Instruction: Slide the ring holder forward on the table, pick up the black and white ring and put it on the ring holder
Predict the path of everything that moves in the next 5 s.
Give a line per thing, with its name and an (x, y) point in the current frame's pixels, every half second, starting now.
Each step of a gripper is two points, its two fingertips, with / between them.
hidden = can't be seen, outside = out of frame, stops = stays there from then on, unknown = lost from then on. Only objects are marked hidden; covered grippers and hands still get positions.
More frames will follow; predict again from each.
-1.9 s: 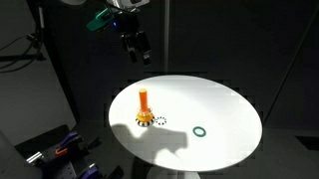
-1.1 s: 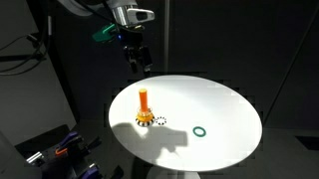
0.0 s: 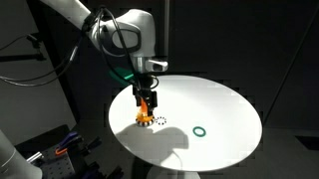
orange peg ring holder: (145, 110) (145, 110) (145, 110) (145, 110) (145, 110) (145, 108) (146, 104) (146, 101) stops
gripper: (149, 116)/(139, 107) (149, 119)/(139, 109) (150, 127)/(140, 116) (153, 133)/(143, 121) (154, 133)/(144, 123) (154, 131)/(144, 121) (157, 126)/(147, 117) (158, 120)/(149, 112) (160, 120)/(151, 112) (163, 124)/(153, 115) (165, 125)/(155, 117)

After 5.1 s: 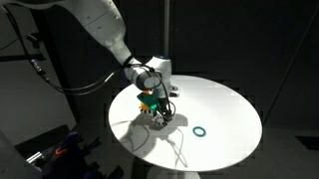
black and white ring: (159, 120) (159, 120) (160, 119) (159, 111) (156, 98) (153, 87) (145, 81) (143, 79) (143, 80) (145, 82) (145, 82)
gripper: (165, 125)/(155, 117) (165, 126)/(157, 119) (165, 125)/(158, 119) (163, 116)/(156, 111) (162, 102)/(155, 97) (155, 91)/(148, 86) (148, 84)/(141, 80) (145, 83)/(138, 79) (147, 83)/(140, 79) (148, 85)/(141, 81) (149, 85)/(142, 81)

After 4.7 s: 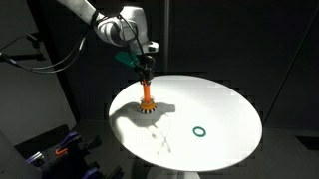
black and white ring: (145, 82) (144, 82) (144, 83) (144, 83) (145, 81) (146, 81) (147, 83) (147, 97) (147, 100) stops
gripper: (148, 85)/(142, 81) (149, 85)/(142, 81) (146, 85)/(140, 81) (146, 86)/(141, 81) (147, 84)/(142, 80) (148, 84)/(143, 80) (149, 86)/(144, 82) (149, 86)/(142, 81) (149, 84)/(141, 78) (152, 81)/(144, 75) (153, 83)/(145, 76)

